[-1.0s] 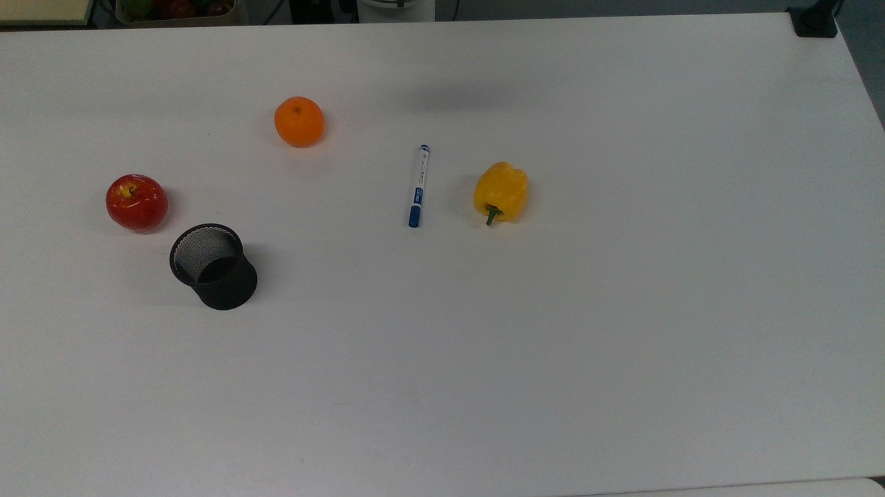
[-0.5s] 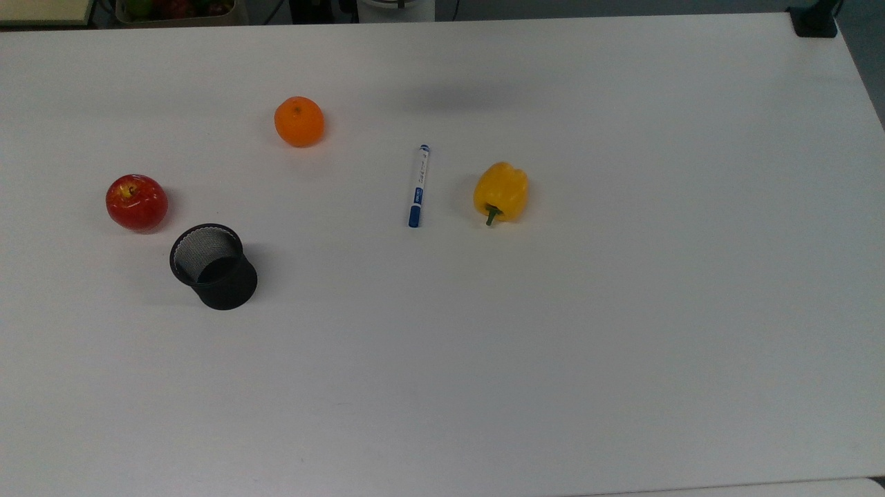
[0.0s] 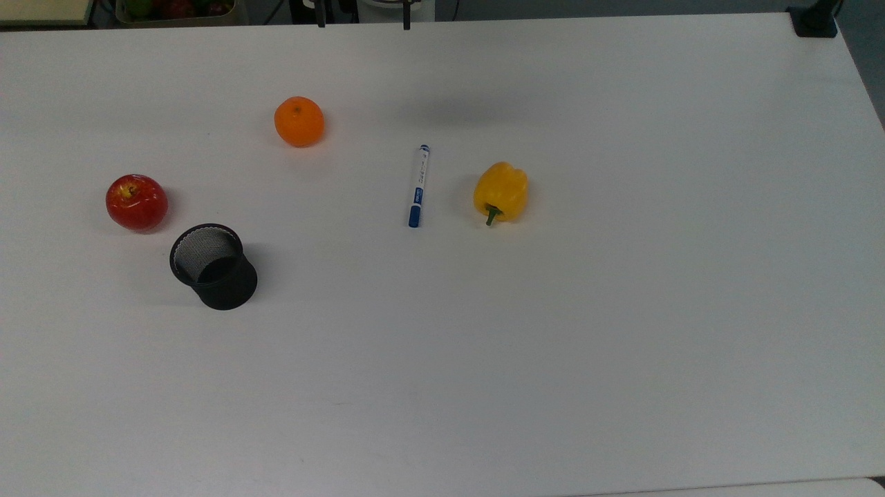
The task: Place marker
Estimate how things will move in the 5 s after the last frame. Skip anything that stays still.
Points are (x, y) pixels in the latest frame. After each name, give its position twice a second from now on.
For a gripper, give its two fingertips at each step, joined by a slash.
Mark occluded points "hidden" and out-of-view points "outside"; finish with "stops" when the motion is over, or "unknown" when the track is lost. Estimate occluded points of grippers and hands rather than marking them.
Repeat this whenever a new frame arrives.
white marker with blue cap: (419, 186) (419, 186) (419, 186) (419, 186) (419, 186) (417, 186) (415, 183) (415, 178) (410, 138) (385, 109) (296, 107)
gripper: (325, 23)/(401, 24) (333, 47)/(408, 50) (344, 116)/(412, 119) (364, 176)/(424, 184) (378, 199)/(433, 206) (388, 204)/(426, 209) (405, 207)/(423, 209) (410, 207)/(421, 208) (402, 158)/(414, 160) (379, 120)/(392, 122) (286, 121)/(299, 123)

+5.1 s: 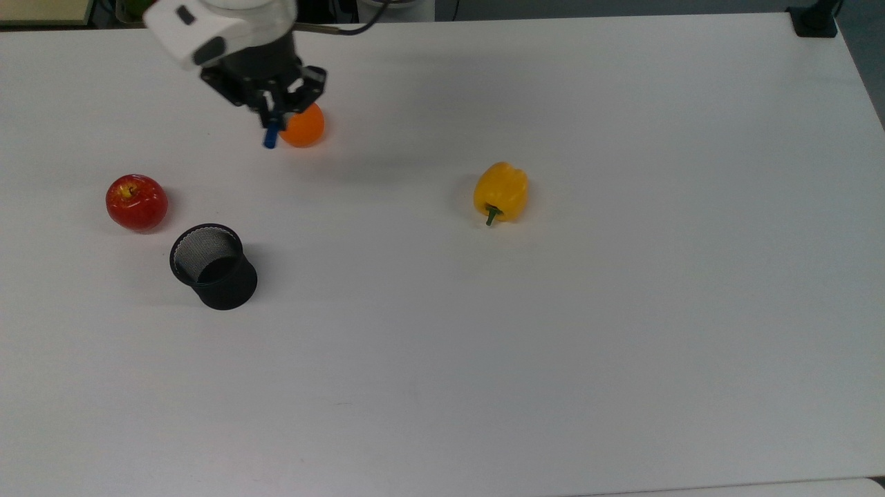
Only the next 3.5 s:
white marker with blue cap: (282, 108) (220, 148) (185, 212) (188, 257) (195, 268) stops
gripper: (271, 124)/(284, 125) (206, 164)/(220, 166) (163, 228)/(177, 231) (169, 276)/(182, 280) (176, 282)/(190, 286) (171, 278)/(203, 287) (153, 264)/(222, 283) (183, 246)/(255, 263)

